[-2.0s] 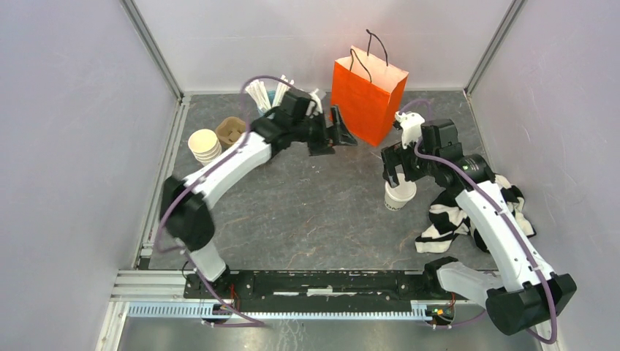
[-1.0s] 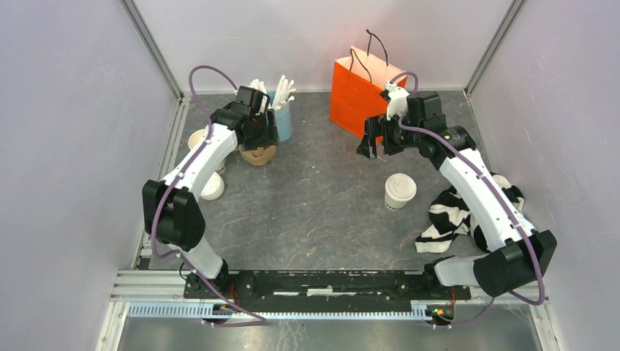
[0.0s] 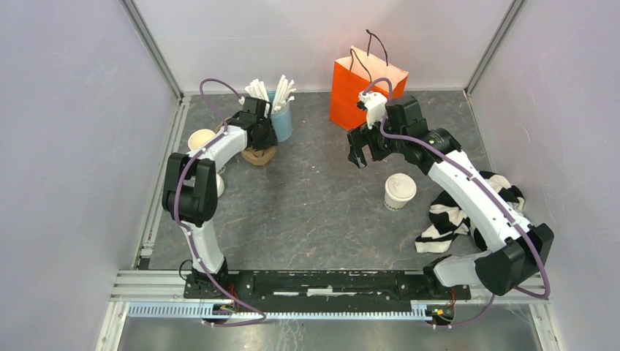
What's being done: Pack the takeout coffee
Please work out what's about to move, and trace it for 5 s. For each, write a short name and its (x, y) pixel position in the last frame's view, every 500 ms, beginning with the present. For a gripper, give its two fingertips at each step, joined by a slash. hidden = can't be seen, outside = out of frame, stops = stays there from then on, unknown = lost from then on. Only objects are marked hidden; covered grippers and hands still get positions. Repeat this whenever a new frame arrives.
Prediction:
brown pulp cup carrier: (246, 142) (246, 142) (246, 142) (247, 139) (249, 134) (251, 129) (263, 143) (268, 147) stops
robot's left gripper: (268, 147)/(276, 144) (270, 146)/(275, 144) (270, 144)/(274, 143) (268, 133)/(271, 132) (266, 125)/(267, 125) (273, 112)/(274, 112) (283, 126)/(284, 126) (295, 133)/(295, 133) stops
robot's right gripper: (349, 157)/(372, 143) (347, 159)/(370, 143) (346, 160)/(368, 145) (346, 161)/(368, 145) (345, 161)/(367, 145) (329, 152)/(350, 145) (289, 155)/(308, 151) (282, 146)/(295, 143) (287, 146)/(294, 145) (293, 142)/(295, 142) (294, 140)/(297, 140)

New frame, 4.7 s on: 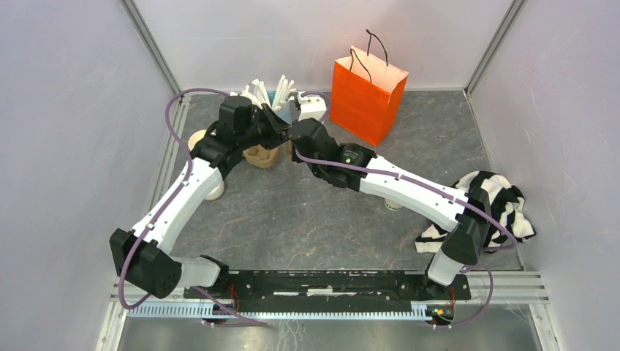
orange paper bag: (368, 97) (368, 97) (368, 97) (368, 97) (368, 97) (368, 97) (367, 97) (352, 127) (328, 158) (313, 162) (313, 162)
brown pulp cup carrier: (271, 144) (273, 146) (300, 149) (394, 127) (460, 117) (474, 120) (470, 119) (447, 119) (400, 127) (374, 122) (385, 120)
robot's left gripper: (298, 132)/(298, 131) (298, 132)/(298, 131) (288, 132)/(304, 119) (307, 116)/(325, 107) (365, 78)/(382, 71) (359, 66)/(375, 57) (361, 63)/(361, 63) (348, 96)/(348, 96) (318, 138)/(318, 138) (273, 140)/(296, 128) (305, 196)/(322, 169)
robot's right gripper: (295, 140)/(297, 140) (296, 140)/(296, 140) (312, 147)/(312, 147) (406, 128)/(406, 128) (482, 129)/(482, 129) (497, 132)/(497, 132) (494, 131)/(494, 131) (481, 130)/(481, 130) (418, 133)/(418, 133) (405, 125)/(405, 125) (418, 127)/(418, 127)

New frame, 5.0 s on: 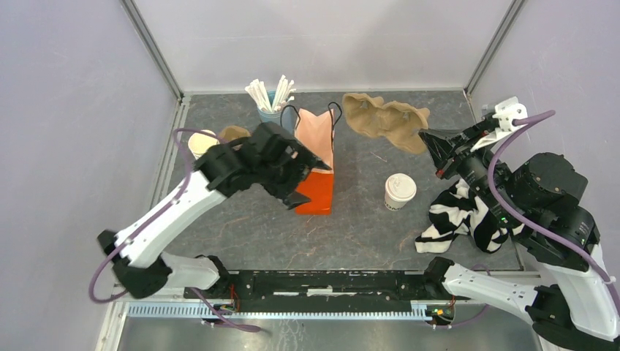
orange paper bag: (313, 162) (313, 162) (313, 162) (311, 160) (321, 158) (328, 161) (330, 166) stops
brown pulp cup carrier: (386, 120) (393, 120) (393, 121) (397, 120) (386, 131) (360, 162) (342, 173) (338, 174) (339, 166) (338, 159) (342, 158)
robot's left gripper: (310, 197)/(328, 169) (315, 187)/(326, 162) (315, 177)/(318, 170) (312, 174)/(312, 174) (303, 166)/(303, 166) (296, 176)/(296, 176) (299, 184)/(299, 184) (299, 185)/(299, 185) stops
robot's right gripper: (419, 127)/(419, 127) (426, 127)/(426, 127) (426, 128)/(426, 128) (431, 126)/(431, 126) (422, 132)/(422, 132) (394, 163)/(394, 163) (372, 165)/(372, 165) (372, 162)/(372, 162) (364, 157)/(364, 157) (364, 152)/(364, 152) (371, 160)/(371, 160)

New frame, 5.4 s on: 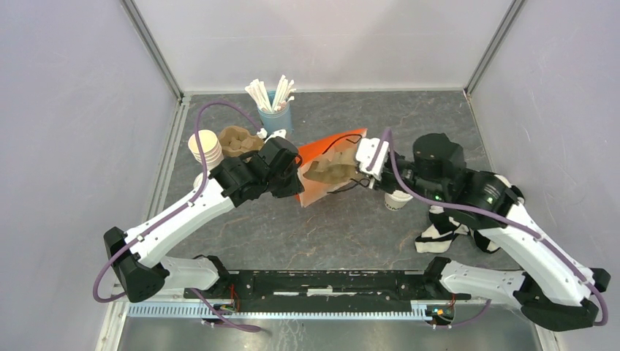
orange paper bag: (330, 167) (330, 172) (331, 181) (330, 181) (328, 181) (322, 182) (322, 181) (324, 179) (326, 178) stops
brown pulp cup carrier: (335, 168) (332, 169) (328, 176) (325, 173) (322, 170) (317, 170) (319, 168) (322, 167) (326, 165) (329, 162) (332, 164)
robot's left gripper: (303, 188)/(303, 188) (311, 190)/(311, 190) (308, 200)/(310, 198) (299, 191)/(311, 181) (297, 187)/(312, 178) (293, 182)/(308, 175) (285, 180)/(302, 174) (281, 177)/(299, 170) (283, 174)/(307, 164) (287, 171)/(307, 163) (293, 168)/(301, 166)
robot's right gripper: (356, 165)/(356, 165) (348, 153)/(348, 153) (341, 161)/(341, 161) (331, 160)/(331, 160) (327, 158)/(327, 158) (329, 166)/(329, 166) (332, 164)/(338, 160) (327, 159)/(348, 146) (324, 147)/(347, 133) (345, 122)/(373, 106) (339, 133)/(355, 122)

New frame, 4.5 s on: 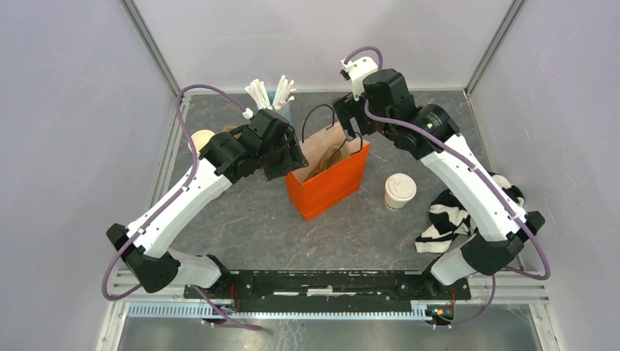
orange paper bag: (327, 174) (329, 175) (332, 174) (332, 174) (330, 173) (326, 168) (320, 157) (320, 160) (321, 164) stops
robot's left gripper: (287, 171)/(306, 163) (294, 168)/(301, 166) (292, 162)/(302, 160) (290, 162)/(299, 160) (293, 159)/(294, 159) (290, 151)/(290, 151) (285, 141)/(285, 141) (291, 163)/(291, 163) (294, 172)/(294, 172) (292, 174)/(295, 173) (297, 130)/(321, 136)
robot's right gripper: (345, 123)/(373, 107) (339, 133)/(355, 123) (341, 126)/(367, 116) (353, 129)/(377, 121) (349, 147)/(356, 145) (347, 141)/(361, 135) (345, 116)/(349, 115) (349, 149)/(368, 141) (351, 154)/(375, 145) (358, 158)/(364, 156) (361, 154)/(361, 154)

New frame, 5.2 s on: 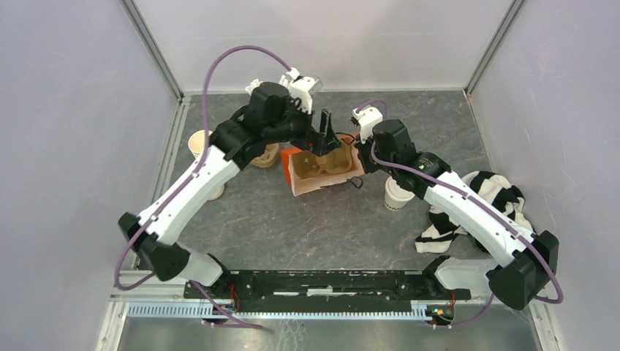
orange paper bag: (323, 166) (323, 168) (323, 170) (319, 174) (321, 174) (320, 170) (325, 168) (337, 159) (337, 154) (326, 159) (323, 169)
brown pulp cup carrier: (323, 161) (325, 163) (326, 167) (327, 169) (327, 169) (326, 166) (328, 163) (338, 153) (336, 148) (321, 151) (322, 163)
robot's left gripper: (318, 133)/(340, 144) (340, 132)/(340, 132) (337, 138)/(337, 138) (338, 134)/(338, 134) (338, 135)/(338, 135) (330, 129)/(330, 129) (330, 127)/(330, 127) (322, 114)/(322, 114) (307, 133)/(307, 133) (301, 102)/(301, 102) (302, 144)/(302, 144)
robot's right gripper: (359, 155)/(359, 155) (359, 158)/(364, 155) (360, 159)/(375, 148) (347, 166)/(349, 162) (342, 145)/(343, 144) (350, 122)/(378, 113) (356, 166)/(379, 167) (361, 121)/(361, 121) (357, 159)/(357, 159) (346, 122)/(346, 122) (342, 159)/(342, 159)

